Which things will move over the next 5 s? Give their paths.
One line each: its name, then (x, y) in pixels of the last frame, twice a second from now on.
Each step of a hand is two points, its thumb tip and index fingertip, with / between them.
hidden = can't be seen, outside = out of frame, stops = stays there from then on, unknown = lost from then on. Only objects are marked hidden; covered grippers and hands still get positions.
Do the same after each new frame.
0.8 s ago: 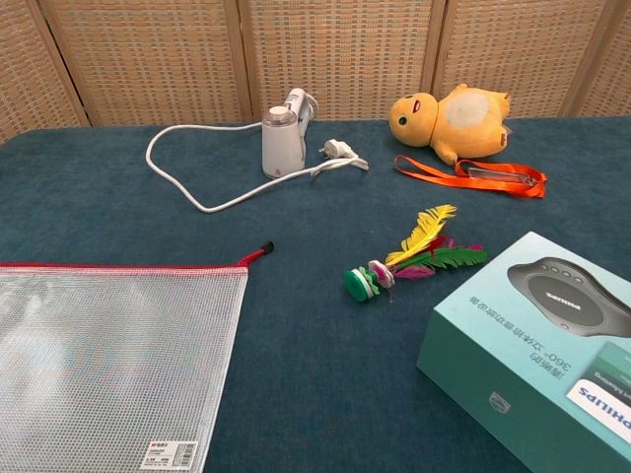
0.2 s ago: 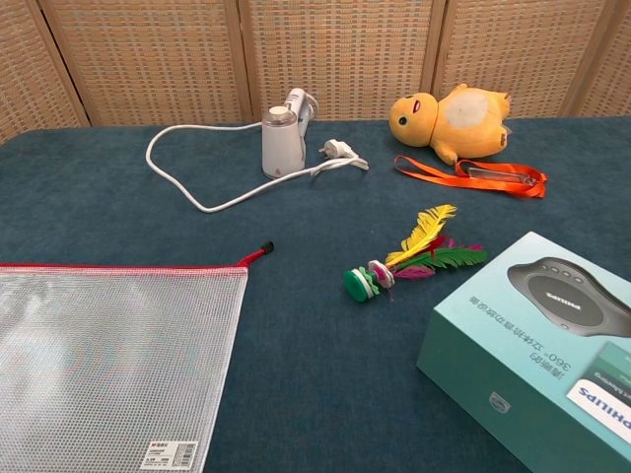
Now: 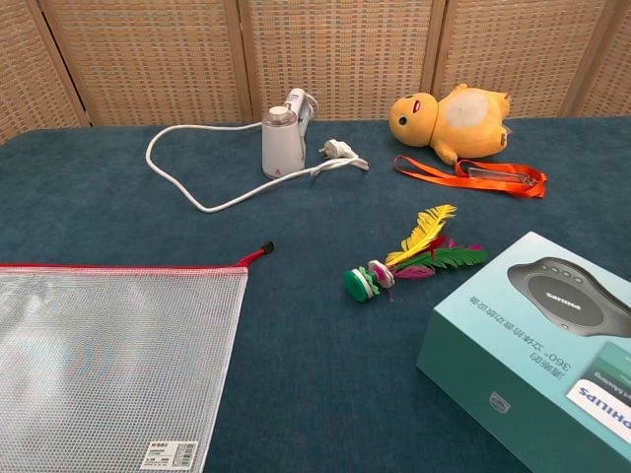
clear mesh pouch with red zipper: (67, 363) (67, 363) (67, 363) (67, 363) (70, 363) (73, 363) (76, 363) (82, 358) (120, 340) (181, 309) (224, 287)
left robot hand: outside outside (210, 237)/(223, 222) (240, 253)/(249, 245) (251, 261)/(258, 252) (257, 262)/(261, 254) (262, 263)/(266, 257) (262, 233)/(267, 227) (273, 183)/(279, 177) (294, 126)/(302, 119) (316, 92)/(323, 82)
right robot hand: outside outside outside outside outside outside outside outside outside (610, 172)/(544, 90) (519, 172)/(475, 128)

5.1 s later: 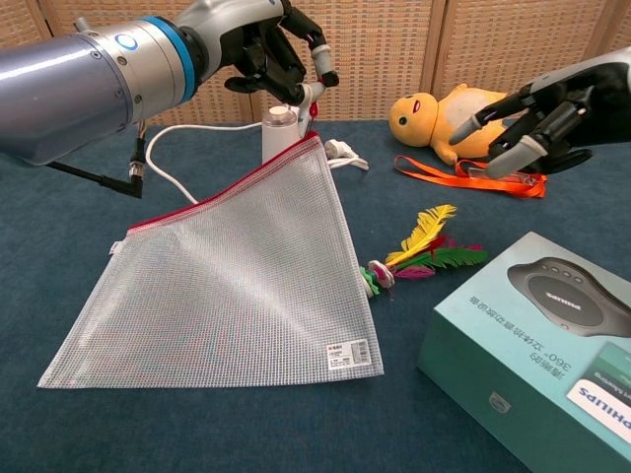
clear mesh pouch with red zipper: (231, 284) (233, 282) (236, 284) (239, 280) (241, 283) (250, 264) (265, 234) (291, 203) (295, 190) (295, 223) (288, 272)
left robot hand: (320, 88)/(327, 78) (318, 84)/(325, 75) (324, 86)/(330, 76) (325, 81)/(330, 71) (326, 90)/(331, 79) (300, 95)/(305, 84) (246, 107)/(250, 95) (175, 119)/(178, 109) (111, 117)/(115, 107) (90, 127)/(98, 89) (37, 152)/(50, 94)
right robot hand: (489, 171)/(452, 141) (389, 173)/(376, 161) (332, 170)/(333, 157) (321, 164)/(329, 151) (320, 161)/(327, 154) (322, 140)/(329, 135) (342, 104)/(349, 101) (379, 68)/(388, 67) (404, 65)/(413, 63) (413, 96)/(414, 80) (474, 122)/(465, 62)

